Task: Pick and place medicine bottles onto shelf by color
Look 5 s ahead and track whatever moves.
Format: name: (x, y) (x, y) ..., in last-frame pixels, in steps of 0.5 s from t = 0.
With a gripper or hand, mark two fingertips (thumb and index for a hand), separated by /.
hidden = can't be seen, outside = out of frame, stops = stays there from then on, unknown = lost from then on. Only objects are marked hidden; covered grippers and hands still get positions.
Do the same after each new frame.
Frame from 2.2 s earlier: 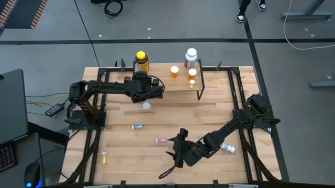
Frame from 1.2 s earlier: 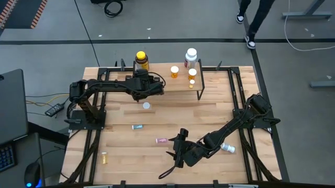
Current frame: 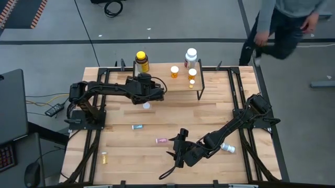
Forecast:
hand on the left: (265, 42)/(261, 46) (272, 54)/(269, 59) (295, 87)/(298, 92) (305, 120)/(311, 127) (311, 151)/(318, 160) outside outside outside outside outside outside
hand on the right: (301, 28)/(304, 33) (319, 52)/(322, 57) outside outside outside outside outside outside outside outside outside
robot's left gripper: (139, 75)/(148, 77) (136, 74)/(145, 76) (141, 77)/(149, 80) (144, 84)/(152, 89) (145, 109)/(151, 115) (148, 140)/(151, 147) (150, 152)/(152, 157) (162, 172)/(162, 175) (163, 156)/(163, 156) (151, 137)/(151, 137) (142, 124)/(142, 125)
robot's right gripper: (166, 152)/(169, 140) (167, 151)/(169, 140) (167, 150)/(170, 139) (168, 148)/(171, 137) (171, 145)/(175, 134) (172, 143)/(175, 133) (171, 144)/(175, 134) (173, 145)/(177, 135) (176, 148)/(180, 138) (175, 141)/(180, 131) (158, 126)/(163, 117)

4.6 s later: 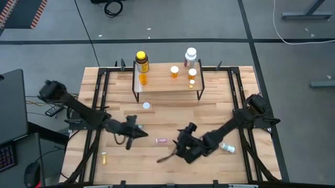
hand on the left: outside outside outside outside outside (281, 54)/(275, 56) (280, 63)/(275, 64) (285, 87)/(280, 88) (299, 127)/(296, 127) outside outside
hand on the right: outside outside outside outside outside (300, 69)/(299, 75) (315, 76)/(317, 82) outside outside outside outside
robot's left gripper: (147, 135)/(147, 135) (142, 125)/(142, 125) (141, 125)/(141, 125) (137, 121)/(137, 122) (136, 119)/(136, 120) (136, 116)/(136, 117) (135, 115)/(135, 116) stops
robot's right gripper: (173, 139)/(177, 130) (156, 123)/(160, 114) (152, 117)/(156, 109) (151, 114)/(156, 105) (150, 112)/(155, 103) (150, 114)/(154, 105) (145, 113)/(150, 104) (145, 111)/(150, 102) stops

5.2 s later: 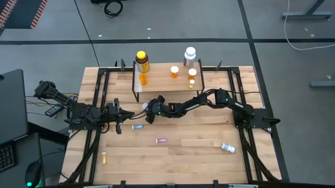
robot's left gripper: (135, 113)/(135, 114) (135, 113)/(135, 113) (135, 113)/(135, 114) (134, 111)/(134, 114) (130, 109)/(130, 114) (127, 106)/(127, 111) stops

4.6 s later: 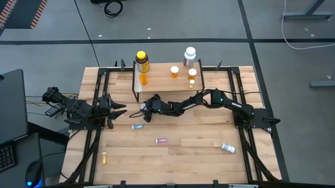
white bottle cap: (143, 107) (143, 107) (143, 108) (144, 108) (145, 107) (145, 94) (145, 81) (144, 76) (142, 77) stops
robot's right gripper: (142, 111)/(145, 104) (143, 111)/(146, 104) (142, 112)/(145, 106) (143, 112)/(145, 106) (142, 112)/(144, 105) (143, 91)/(147, 84) (142, 78)/(146, 72) (141, 77)/(145, 71) (140, 75)/(144, 68) (138, 78)/(142, 71) (137, 81)/(140, 74)

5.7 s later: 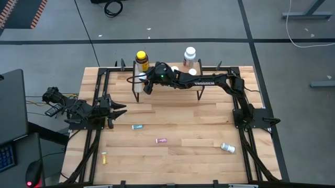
robot's right gripper: (140, 79)/(143, 72) (140, 79)/(143, 72) (139, 80)/(142, 73) (140, 79)/(143, 72) (140, 79)/(143, 73) (140, 80)/(143, 73) (140, 80)/(144, 72) (139, 80)/(143, 72) (140, 78)/(144, 70) (142, 74)/(147, 67) (144, 73)/(149, 66)

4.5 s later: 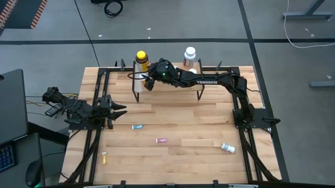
robot's right gripper: (142, 74)/(147, 67) (144, 73)/(149, 66) (144, 73)/(150, 66) (145, 73)/(150, 67) (145, 74)/(151, 68) (144, 74)/(150, 67) (143, 75)/(148, 69) (146, 76)/(151, 69) (147, 82)/(152, 75) (146, 83)/(150, 76) (149, 96)/(153, 88)

